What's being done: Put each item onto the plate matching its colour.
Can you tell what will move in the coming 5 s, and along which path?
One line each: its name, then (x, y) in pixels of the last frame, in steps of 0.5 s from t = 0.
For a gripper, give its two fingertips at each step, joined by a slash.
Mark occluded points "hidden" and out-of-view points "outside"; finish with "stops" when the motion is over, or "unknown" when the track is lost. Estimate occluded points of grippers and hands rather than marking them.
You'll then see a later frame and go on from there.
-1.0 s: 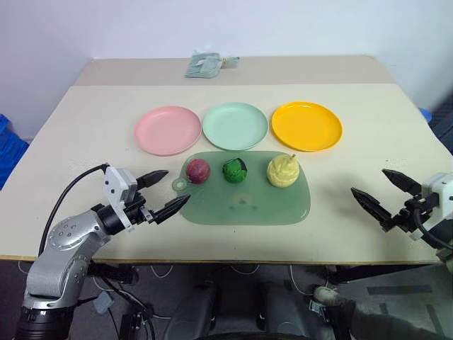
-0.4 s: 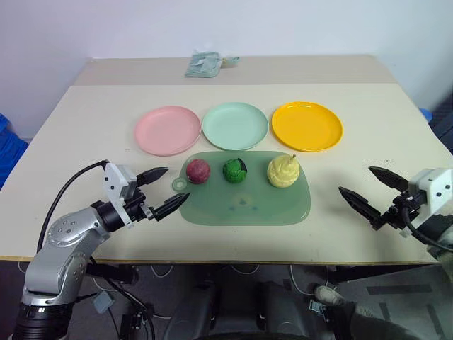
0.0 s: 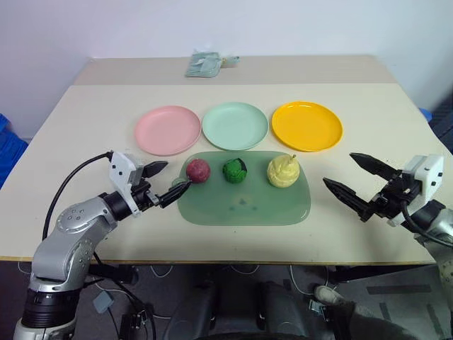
dark red round fruit: (198, 171) (198, 171) (202, 169) (194, 150) (187, 130) (192, 131) (192, 129) hidden (190, 128) (182, 131) (183, 131)
small green cabbage: (235, 171) (235, 171) (239, 171) (240, 171) (241, 171) (240, 159) (241, 145) (239, 98) (236, 132) (232, 136) (234, 136)
left gripper: (168, 162)/(192, 181) (182, 163)/(205, 177) (196, 164)/(211, 174) (191, 144)/(202, 147) (187, 124)/(194, 120) (196, 124)/(218, 125) (220, 130)/(238, 137) (231, 98)/(250, 103) (228, 114)/(253, 118) (210, 152)/(224, 178) (191, 186)/(196, 223)
right gripper: (350, 154)/(323, 178) (315, 161)/(299, 197) (314, 157)/(297, 193) (310, 153)/(292, 189) (306, 149)/(287, 184) (311, 152)/(289, 186) (314, 154)/(291, 188) (316, 153)/(292, 186) (313, 140)/(286, 170) (297, 146)/(275, 168) (284, 156)/(263, 176)

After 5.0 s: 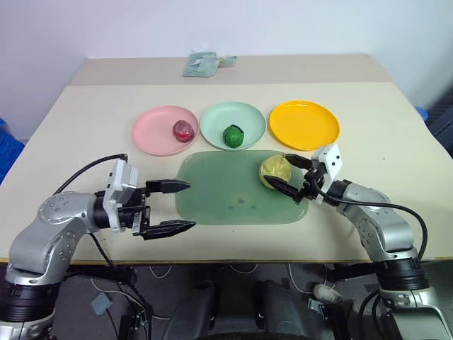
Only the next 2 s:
yellow pear: (275, 172) (284, 158) (295, 139) (305, 124) (306, 124)
left gripper: (191, 186)/(196, 223) (184, 180)/(195, 215) (177, 172)/(195, 204) (166, 162)/(191, 189) (164, 165)/(188, 187)
right gripper: (284, 156)/(263, 176) (289, 142)/(271, 158) (298, 125)/(281, 136) (309, 109)/(291, 116) (313, 140)/(291, 157)

